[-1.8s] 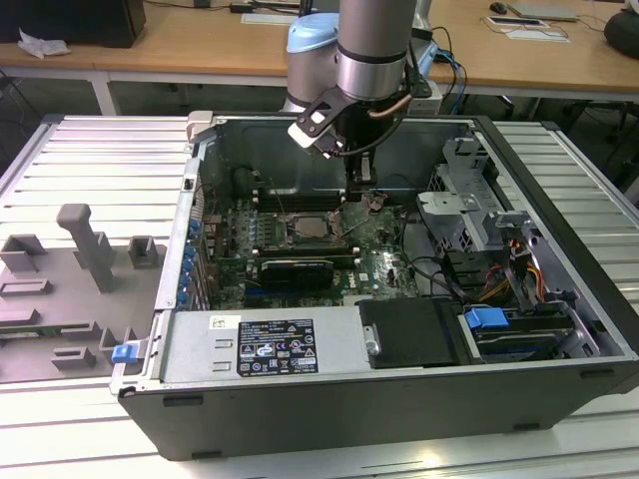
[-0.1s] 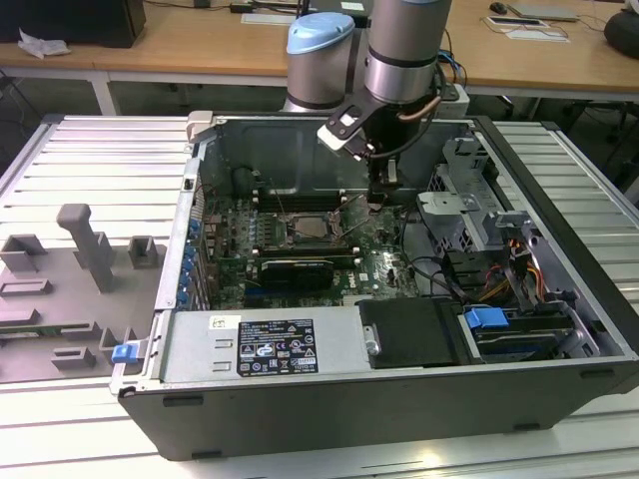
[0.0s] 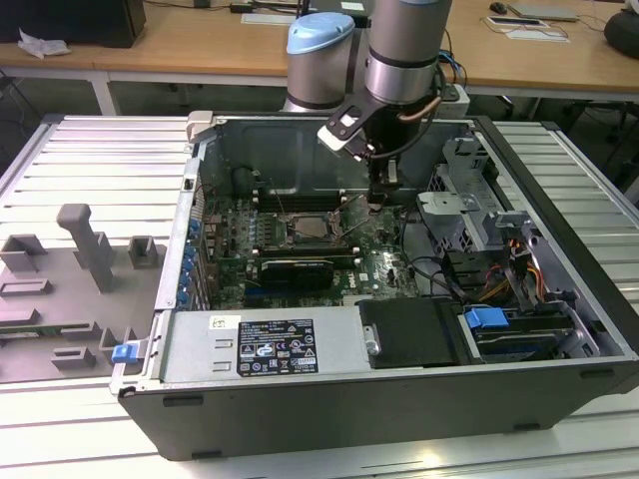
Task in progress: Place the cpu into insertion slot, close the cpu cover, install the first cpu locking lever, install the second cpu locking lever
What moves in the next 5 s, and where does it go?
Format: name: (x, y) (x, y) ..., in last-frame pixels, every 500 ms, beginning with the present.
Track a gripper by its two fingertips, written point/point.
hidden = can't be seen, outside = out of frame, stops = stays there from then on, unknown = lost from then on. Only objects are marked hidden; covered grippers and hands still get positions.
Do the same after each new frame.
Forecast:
metal CPU socket cover: (350, 216) (350, 216) (350, 216) (348, 215) (343, 213) (342, 212) (339, 211) (337, 211) (334, 211) (331, 211) (326, 213)
gripper: (377, 213)/(377, 213) (382, 215)/(382, 215) (382, 218)/(382, 218) (379, 218)/(379, 218) (372, 217)/(372, 217) (365, 217)/(365, 217) (362, 217)/(362, 217) (355, 218)/(355, 218) (352, 218)/(352, 218) (350, 218)/(350, 218) (346, 218)/(346, 218)

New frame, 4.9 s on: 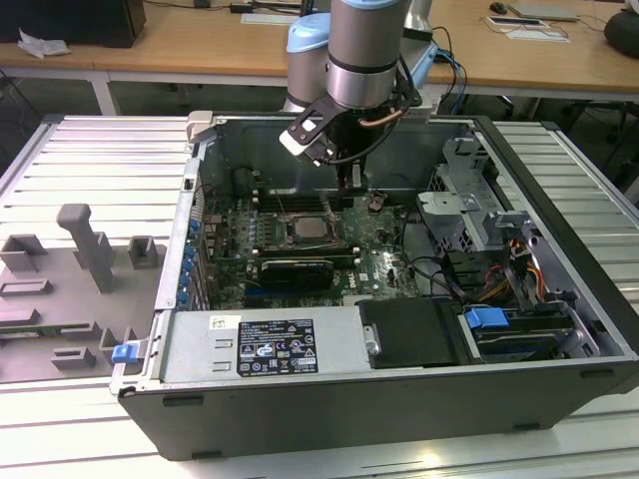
metal CPU socket cover: (329, 211) (314, 224) stops
gripper: (347, 218)/(347, 218) (343, 218)/(343, 218) (338, 222)/(338, 222) (331, 226)/(331, 225) (324, 229)/(324, 229) (315, 234)/(315, 234) (307, 237)/(307, 237) stops

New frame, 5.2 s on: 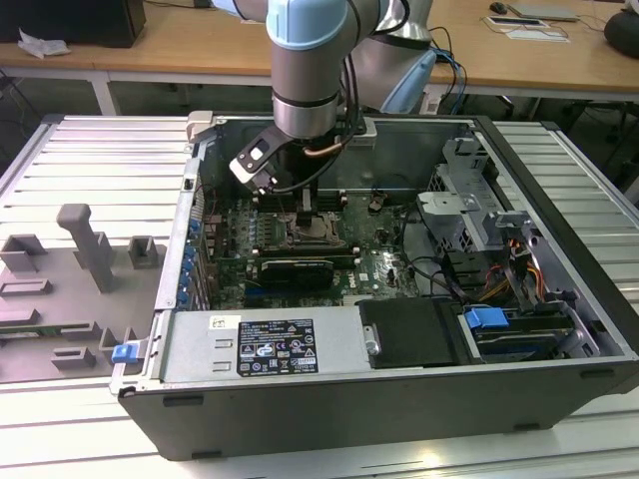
gripper: (306, 238)/(306, 238) (309, 238)/(308, 237) (310, 238)/(310, 237) (311, 234)/(311, 234) (311, 224)/(311, 224) (312, 216)/(312, 216) (312, 211)/(312, 211) stops

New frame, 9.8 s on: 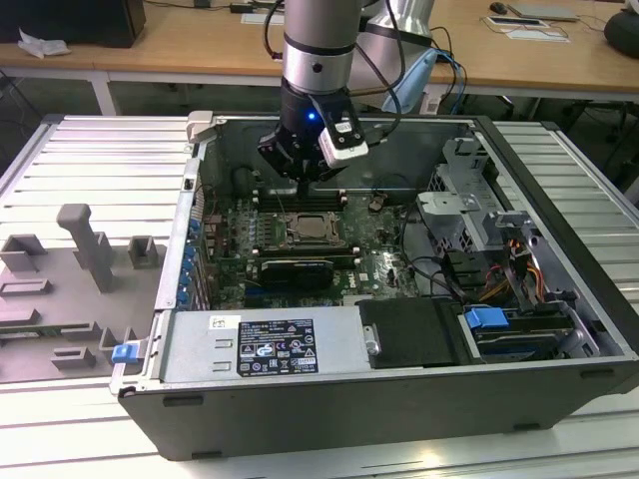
thin metal CPU locking lever: (279, 199) (279, 199) (279, 199) (279, 199) (279, 199) (279, 199) (279, 199) (279, 199) (281, 199) (288, 201) (295, 203)
gripper: (303, 213)/(302, 213) (307, 213)/(307, 213) (308, 213)/(308, 213) (300, 214)/(300, 214) (286, 215)/(286, 215) (271, 214)/(271, 214) (265, 210)/(264, 210) (265, 206)/(264, 206) (266, 204)/(265, 204) (276, 204)/(276, 204) (294, 204)/(293, 204)

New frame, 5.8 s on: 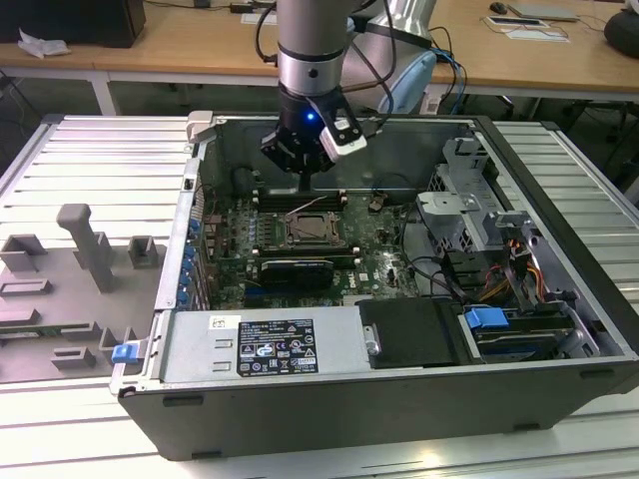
gripper: (304, 201)/(304, 201) (306, 206)/(306, 206) (309, 210)/(308, 210) (311, 211)/(311, 211) (313, 210)/(313, 210) (316, 212)/(315, 212) (318, 213)/(318, 213) (319, 215)/(319, 215) (319, 217)/(319, 217) stops

